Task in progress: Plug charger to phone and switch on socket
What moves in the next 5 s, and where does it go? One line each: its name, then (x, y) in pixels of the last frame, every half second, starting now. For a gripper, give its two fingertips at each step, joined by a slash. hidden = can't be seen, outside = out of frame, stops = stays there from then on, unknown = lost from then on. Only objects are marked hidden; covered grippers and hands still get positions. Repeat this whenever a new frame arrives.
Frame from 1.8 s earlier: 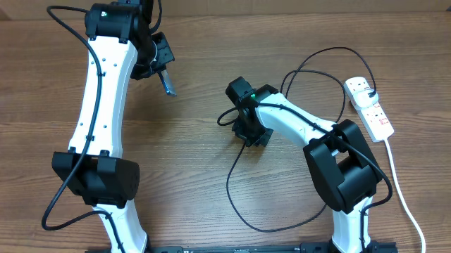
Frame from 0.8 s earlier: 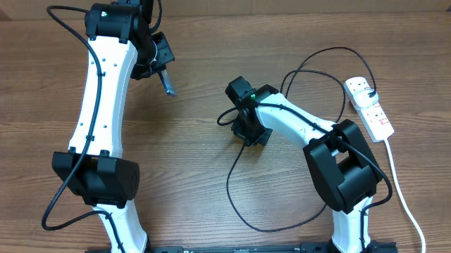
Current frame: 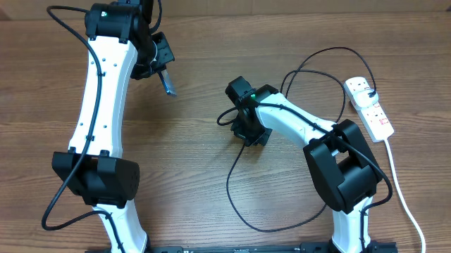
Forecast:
blue Galaxy smartphone: (164, 76) (164, 76) (175, 65) (186, 53) (202, 41) (223, 34) (236, 44) (239, 49) stops
black charger cable: (301, 139) (301, 139) (301, 138) (301, 138) (300, 135) (299, 131) (299, 131) (298, 129) stops
robot's left gripper: (161, 68)/(161, 68) (161, 68)/(162, 68) (162, 68)/(162, 68) (184, 57)/(184, 57) (206, 39)/(206, 39) (223, 36)/(223, 36) (238, 47)/(238, 47) (238, 52)/(238, 52) stops
robot's right gripper: (247, 139)/(251, 141) (249, 140)/(251, 141) (249, 141)/(249, 141) (248, 138)/(248, 138) (242, 120)/(242, 120) (237, 120)/(237, 120) (236, 120)/(236, 120) (234, 113)/(234, 113) stops

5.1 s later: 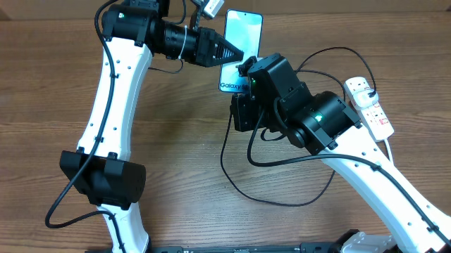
blue Galaxy smartphone: (241, 51) (238, 53) (221, 54) (193, 68) (174, 77) (168, 78) stops
robot's left gripper: (240, 54)/(240, 54) (238, 57)/(238, 57) (218, 58)/(218, 58) (182, 65)/(182, 65) (167, 70)/(167, 70) stops
robot's right gripper: (235, 109)/(235, 109) (235, 109)/(235, 109) (234, 107)/(255, 106) (233, 85)/(258, 87) (220, 84)/(245, 89) (225, 105)/(243, 108) (225, 102)/(241, 106) (228, 110)/(241, 112) (232, 110)/(236, 111) stops

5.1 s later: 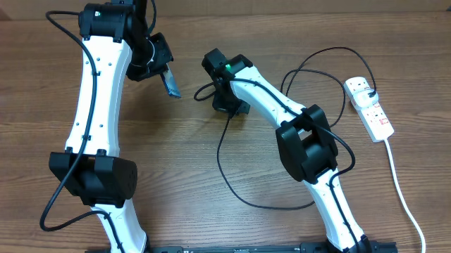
blue Galaxy smartphone: (166, 78) (178, 57) (183, 35) (202, 22) (188, 33) (174, 49) (166, 57) stops
robot's left gripper: (165, 70)/(165, 70) (180, 58)/(180, 58) (184, 37)/(184, 37) (202, 20)/(202, 20) (185, 41)/(185, 41) (170, 53)/(171, 53) (165, 60)/(165, 60) stops
robot's right gripper: (234, 112)/(234, 112) (232, 96)/(232, 96) (240, 86)/(240, 86) (221, 84)/(221, 84) (234, 70)/(252, 71) (222, 80)/(247, 82) (224, 87)/(243, 90) (230, 101)/(244, 104) (233, 102)/(238, 104) stops

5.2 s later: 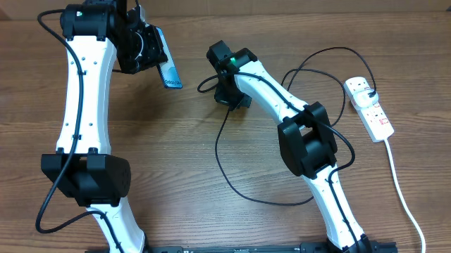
blue Galaxy smartphone: (164, 58) (175, 46) (202, 16) (187, 31) (170, 50) (158, 64) (151, 73) (151, 74) (151, 74) (151, 74) (155, 67)
robot's left gripper: (165, 60)/(165, 60) (178, 47)/(178, 47) (203, 12)/(203, 12) (206, 9)/(206, 9) (167, 55)/(167, 55) (149, 64)/(149, 64) stops
robot's right gripper: (234, 105)/(234, 105) (230, 106)/(230, 106) (219, 83)/(219, 83) (239, 78)/(245, 78) (229, 69)/(255, 73) (224, 91)/(241, 95) (232, 97)/(244, 100) (228, 103)/(239, 106) (234, 107)/(238, 108) (234, 111)/(234, 111) (235, 112)/(235, 112)

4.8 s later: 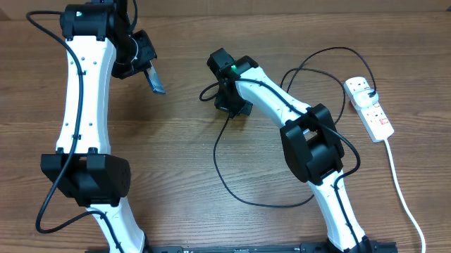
blue Galaxy smartphone: (151, 74) (161, 55) (189, 25) (194, 14) (205, 17) (212, 20) (212, 21) (211, 21) (200, 30) (172, 49) (157, 61)
black charger cable: (292, 126) (293, 126) (292, 123) (291, 122) (290, 121) (289, 120) (288, 119) (288, 119) (287, 119) (284, 121) (283, 122)
robot's left gripper: (148, 67)/(148, 67) (158, 58)/(158, 58) (191, 19)/(191, 19) (193, 7)/(193, 7) (209, 15)/(209, 15) (211, 16)/(211, 16) (211, 17)/(211, 17) (211, 17)/(211, 17) (190, 35)/(190, 35) (158, 50)/(158, 50) (152, 54)/(152, 54)
robot's right gripper: (235, 112)/(235, 112) (236, 109)/(236, 109) (226, 88)/(226, 88) (223, 86)/(223, 86) (217, 87)/(217, 87) (219, 83)/(219, 83) (218, 80)/(218, 80) (220, 84)/(220, 84) (221, 86)/(221, 86) (215, 138)/(215, 138) (216, 151)/(240, 147)

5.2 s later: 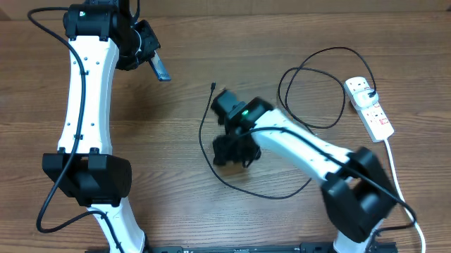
black charger cable: (283, 122) (283, 122) (283, 122) (283, 122) (283, 122) (283, 122) (283, 122) (283, 123) (284, 124) (284, 126) (285, 131)
robot's right gripper: (220, 166)/(240, 162) (217, 183)/(239, 177) (216, 104)/(238, 106) (210, 83)/(231, 86) (211, 83)/(226, 87) (217, 92)/(227, 94) (226, 101)/(234, 102) (210, 82)/(223, 84) (214, 92)/(227, 94) (222, 99)/(235, 101) (232, 134)/(238, 134)

